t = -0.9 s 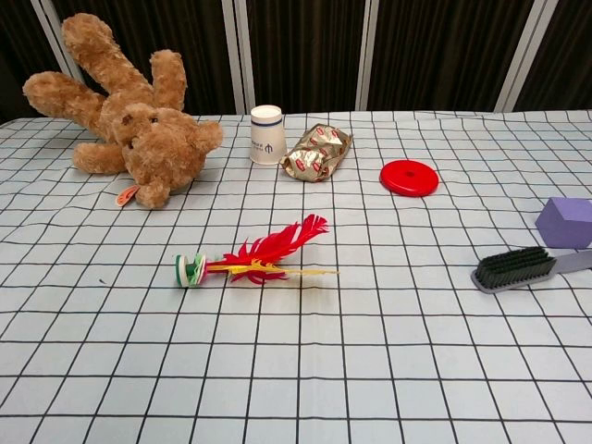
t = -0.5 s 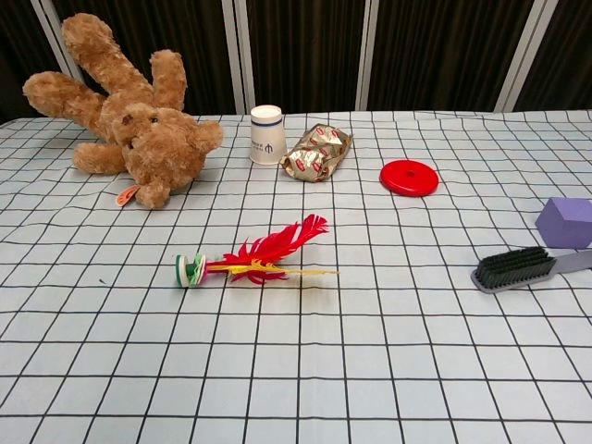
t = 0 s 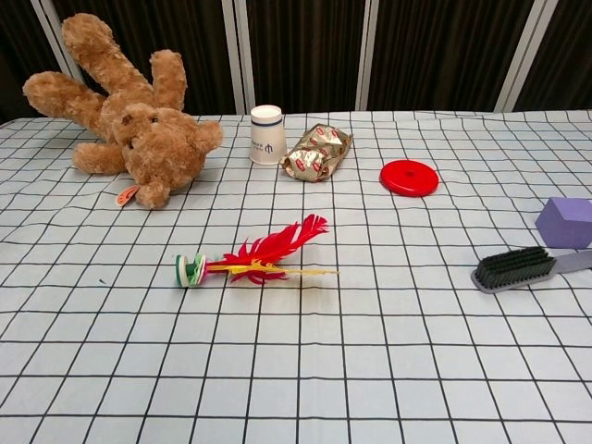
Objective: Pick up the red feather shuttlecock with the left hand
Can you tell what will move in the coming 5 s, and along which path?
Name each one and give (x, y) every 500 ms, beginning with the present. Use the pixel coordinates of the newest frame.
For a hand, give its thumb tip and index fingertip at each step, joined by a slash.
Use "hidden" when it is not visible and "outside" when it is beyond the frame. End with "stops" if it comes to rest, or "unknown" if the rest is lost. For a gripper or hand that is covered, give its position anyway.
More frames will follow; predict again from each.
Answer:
red feather shuttlecock: (253, 257) (253, 257) (253, 257) (253, 257) (253, 257) (256, 255) (263, 243) (257, 222) (238, 221) (245, 215) (236, 197)
five-fingered robot hand: outside (171, 226)/(198, 179) (236, 255)/(255, 213) (284, 279)/(294, 249) (306, 276)/(310, 263) (313, 258)/(316, 256) (302, 223)/(306, 219) (249, 175)/(253, 166) (220, 161)/(223, 151) (212, 161)/(217, 156) (200, 212)/(205, 82)

